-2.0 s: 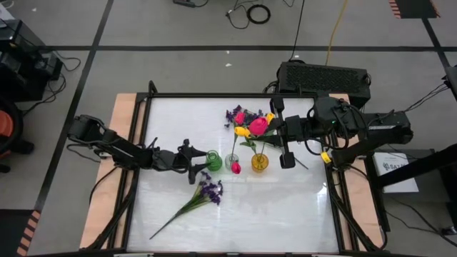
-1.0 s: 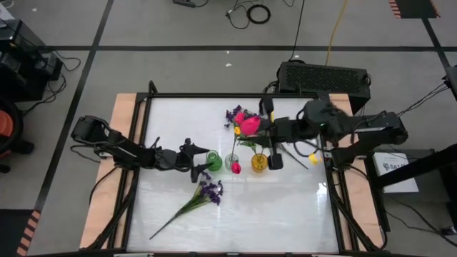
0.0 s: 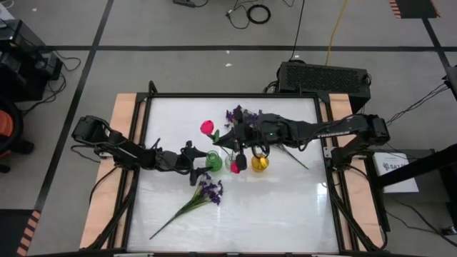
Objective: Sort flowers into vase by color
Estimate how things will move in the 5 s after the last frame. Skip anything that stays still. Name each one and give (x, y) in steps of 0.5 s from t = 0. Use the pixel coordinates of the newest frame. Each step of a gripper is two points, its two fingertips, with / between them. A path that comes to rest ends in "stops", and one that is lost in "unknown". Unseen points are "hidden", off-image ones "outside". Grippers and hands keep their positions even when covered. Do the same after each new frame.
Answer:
pink tulip with green leaves: (215, 137) (211, 138) (213, 137) (215, 134) (215, 131) (215, 129) (214, 128) (214, 126) (210, 123) (200, 121) (210, 125)
robot's left gripper: (211, 156)/(213, 168) (211, 156)/(213, 169) (210, 154)/(213, 166) (206, 155)/(208, 167) (190, 138)/(192, 153) (212, 129)/(213, 146) (216, 127)/(216, 143) (219, 131)/(219, 137) (218, 130)/(218, 131) (208, 130)/(208, 130) (217, 132)/(217, 133)
robot's right gripper: (213, 142)/(213, 142) (211, 143)/(211, 142) (212, 142)/(212, 141) (213, 138)/(213, 137) (212, 134)/(212, 133) (212, 134)/(212, 133) (212, 134)/(212, 133) (212, 133)/(212, 133) (213, 138)/(214, 129) (235, 137)/(236, 121) (256, 147)/(255, 134)

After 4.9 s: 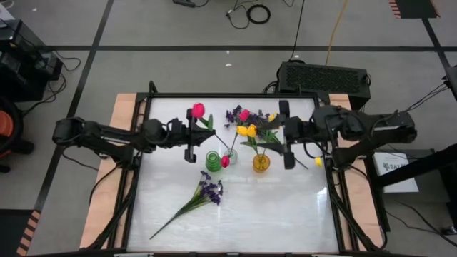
pink tulip with green leaves: (208, 125) (217, 125) (220, 129) stops
robot's left gripper: (215, 132)/(215, 132) (223, 133)/(223, 133) (226, 135)/(226, 135) (227, 135)/(227, 137) (225, 136)/(226, 144) (208, 136)/(209, 147) (195, 141)/(195, 152) (196, 152)/(198, 163) (199, 150)/(202, 166) (207, 151)/(211, 167) (209, 150)/(213, 167)
robot's right gripper: (255, 144)/(255, 130) (257, 148)/(256, 137) (257, 148)/(256, 137) (257, 148)/(256, 137) (257, 149)/(256, 137) (259, 148)/(258, 137) (271, 137)/(272, 126) (270, 141)/(270, 131) stops

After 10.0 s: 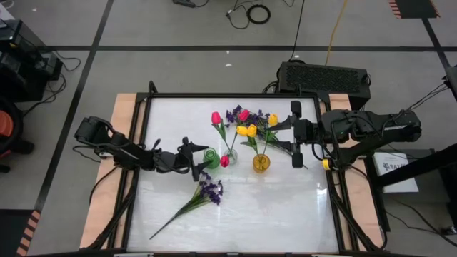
green glass vase: (211, 159) (211, 158) (211, 158) (210, 157) (207, 157) (204, 156) (202, 155) stops
robot's left gripper: (209, 148)/(213, 161) (209, 146)/(214, 160) (211, 148)/(214, 158) (211, 149)/(213, 157) (207, 149)/(209, 157) (204, 148)/(206, 156) (201, 148)/(203, 155) (199, 147)/(202, 157) (199, 151)/(201, 162) (193, 147)/(196, 159) (191, 146)/(193, 157)
robot's right gripper: (266, 141)/(266, 130) (266, 141)/(266, 130) (266, 141)/(266, 130) (266, 141)/(266, 130) (266, 141)/(266, 130) (266, 141)/(266, 130) (266, 141)/(266, 130) (266, 141)/(266, 130) (281, 126)/(282, 116) (290, 122)/(293, 113) (292, 127)/(296, 118)

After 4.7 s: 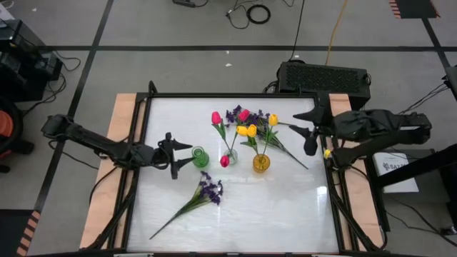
purple flower bunch: (270, 136) (270, 136) (270, 136) (270, 136) (270, 136) (271, 130) (272, 124) (284, 80) (295, 54) (219, 79) (164, 106)
robot's left gripper: (193, 147)/(195, 158) (188, 142)/(191, 154) (184, 138)/(186, 151) (185, 138)/(186, 150) (185, 138)/(186, 150) (185, 138)/(186, 150) (184, 138)/(186, 150) (181, 131)/(184, 142) (174, 117)/(177, 129) (181, 121)/(182, 136) (175, 115)/(175, 140)
robot's right gripper: (289, 126)/(292, 117) (292, 131)/(297, 123) (283, 145)/(288, 138) (281, 150)/(285, 143) (281, 151)/(284, 145) (282, 146)/(282, 145) (284, 143)/(284, 143) (292, 102)/(292, 102) (289, 88)/(289, 88) (233, 105)/(233, 105) (191, 124)/(191, 124)

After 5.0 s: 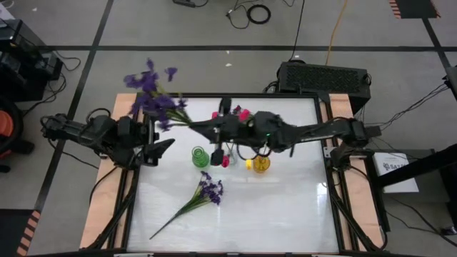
purple flower bunch: (164, 106) (146, 112) (144, 114) (138, 114) (119, 106) (144, 107) (169, 108) (180, 110) (188, 114) (193, 118) (187, 128)
robot's left gripper: (175, 115)/(175, 140) (175, 117)/(172, 143) (176, 120)/(175, 137) (174, 129)/(174, 131) (155, 120)/(155, 122) (173, 118)/(173, 119) (187, 119)/(187, 121) (197, 124)/(198, 125) (201, 125)/(202, 127) (201, 129)/(203, 135) (195, 129)/(201, 141)
robot's right gripper: (191, 124)/(191, 124) (177, 130)/(177, 130) (176, 130)/(176, 130) (176, 133)/(176, 131) (199, 130)/(202, 114) (270, 117)/(272, 101) (289, 119)/(292, 108) (292, 124)/(294, 114) (291, 126)/(293, 116) (285, 130)/(287, 121) (286, 125)/(290, 116)

